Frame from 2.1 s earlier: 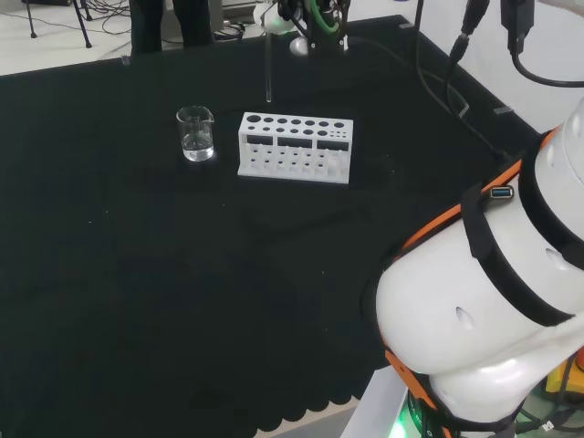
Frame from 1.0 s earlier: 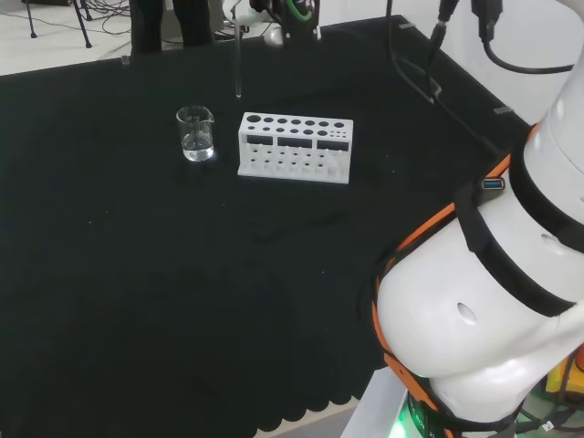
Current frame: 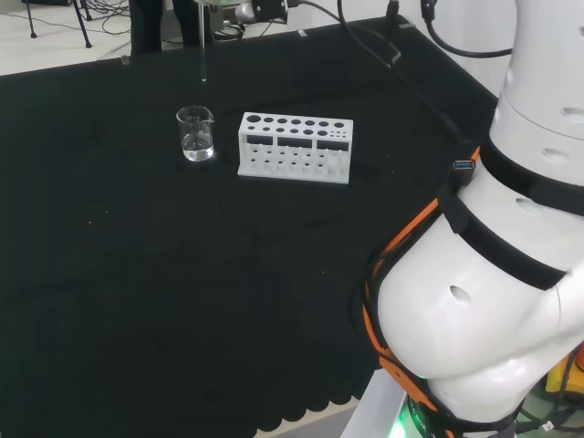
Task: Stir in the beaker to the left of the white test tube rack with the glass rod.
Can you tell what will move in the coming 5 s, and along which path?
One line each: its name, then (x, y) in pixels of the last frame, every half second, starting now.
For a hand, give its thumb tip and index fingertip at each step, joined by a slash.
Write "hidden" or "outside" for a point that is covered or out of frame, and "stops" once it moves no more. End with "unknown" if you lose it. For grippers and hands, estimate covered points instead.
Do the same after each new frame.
glass stirring rod: (203, 39) (194, 52) (193, 58) (190, 72) (193, 88) (196, 100) (199, 109) (197, 106) (195, 103) (193, 100) (188, 98)
five-fingered robot hand: (204, 0)/(195, 0) (196, 11)/(187, 8) (194, 16)/(185, 13) (190, 31)/(181, 28) (193, 47)/(184, 46) (198, 61)/(189, 60) (201, 71)/(192, 70) (199, 68)/(190, 66) (197, 64)/(188, 63) (194, 62)/(185, 60) (190, 60)/(181, 58)

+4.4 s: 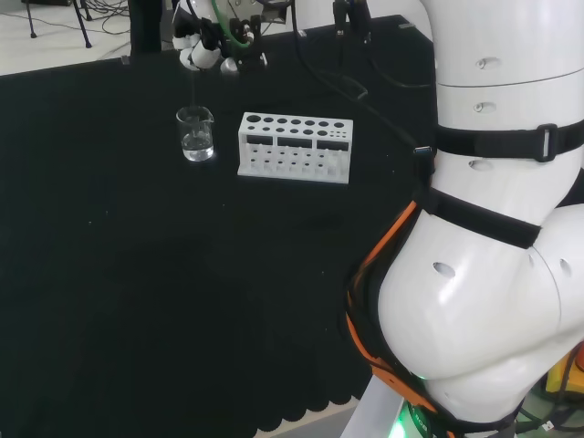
glass stirring rod: (193, 100) (189, 99) (185, 97) (181, 95) (187, 85) (195, 87) (197, 105) (181, 95) (198, 95) (198, 100) (184, 97)
five-fingered robot hand: (195, 62)/(186, 60) (191, 60)/(182, 58) (186, 58)/(177, 56) (182, 56)/(172, 54) (187, 45)/(178, 44) (195, 47)/(186, 47) (198, 66)/(189, 66) (181, 56)/(172, 55) (199, 55)/(190, 55) (200, 61)/(191, 61) (185, 57)/(175, 57)

